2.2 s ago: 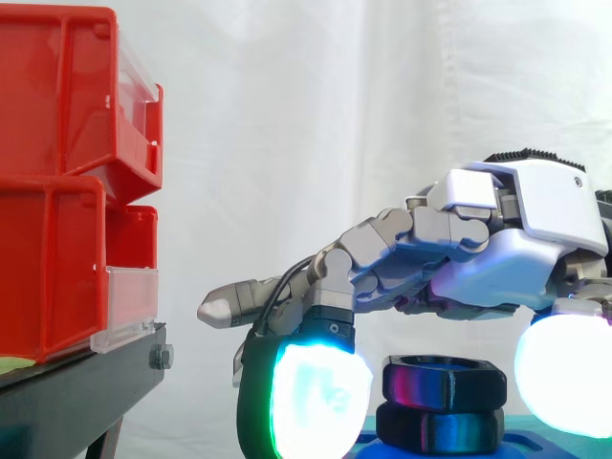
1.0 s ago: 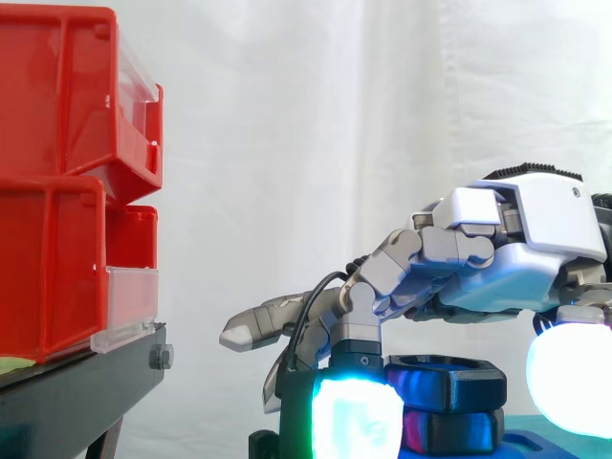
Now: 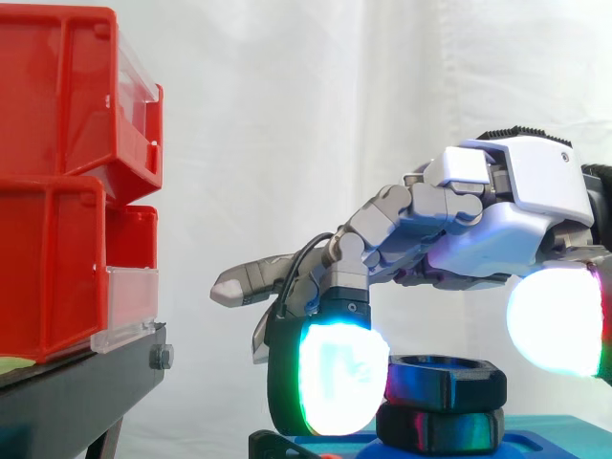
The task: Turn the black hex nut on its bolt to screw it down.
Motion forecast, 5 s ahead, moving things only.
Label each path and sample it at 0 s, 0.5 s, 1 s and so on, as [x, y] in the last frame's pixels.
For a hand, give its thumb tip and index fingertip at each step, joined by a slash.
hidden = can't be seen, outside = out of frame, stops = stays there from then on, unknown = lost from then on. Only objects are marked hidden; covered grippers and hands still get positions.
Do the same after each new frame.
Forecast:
five-fingered robot hand: [522, 335]/[358, 413] [525, 335]/[360, 405] [529, 335]/[361, 398] [532, 335]/[363, 390] [533, 335]/[372, 386] [535, 335]/[384, 387] [524, 277]/[373, 338] [527, 265]/[368, 329] [530, 287]/[361, 352] [536, 310]/[365, 373] [533, 327]/[368, 386]

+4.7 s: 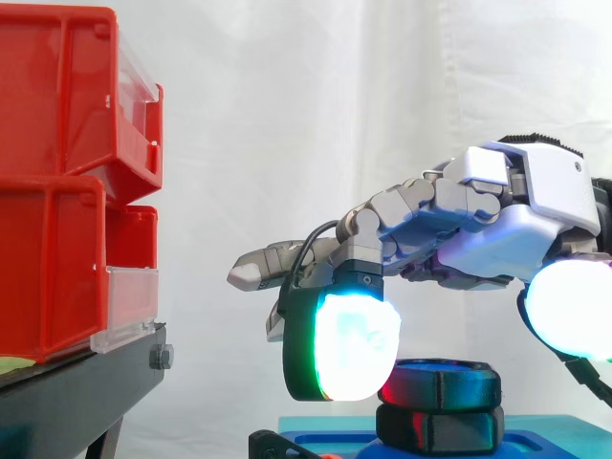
five-fingered robot hand: [539, 319]/[369, 381] [529, 333]/[367, 389] [529, 332]/[364, 384] [531, 334]/[363, 377] [538, 335]/[365, 370] [543, 319]/[362, 349] [531, 304]/[347, 317] [522, 352]/[341, 330] [516, 405]/[348, 365] [514, 394]/[351, 375] [523, 369]/[351, 384]

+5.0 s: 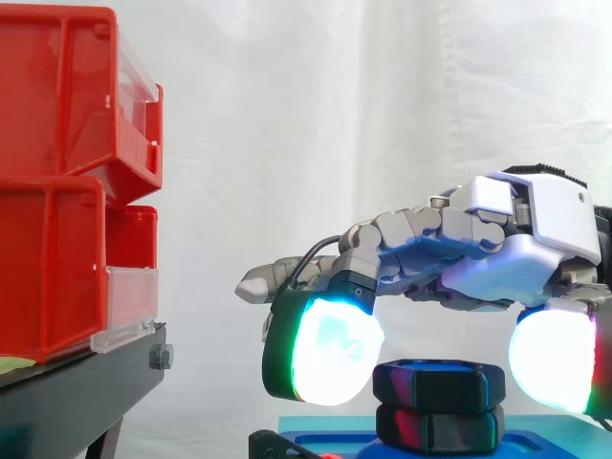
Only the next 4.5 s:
five-fingered robot hand: [523, 369]/[351, 384] [513, 399]/[354, 401] [513, 411]/[355, 402] [517, 412]/[355, 399] [518, 414]/[355, 399] [519, 398]/[351, 388] [526, 299]/[343, 321] [563, 171]/[389, 224] [610, 134]/[512, 172] [610, 163]/[600, 199]

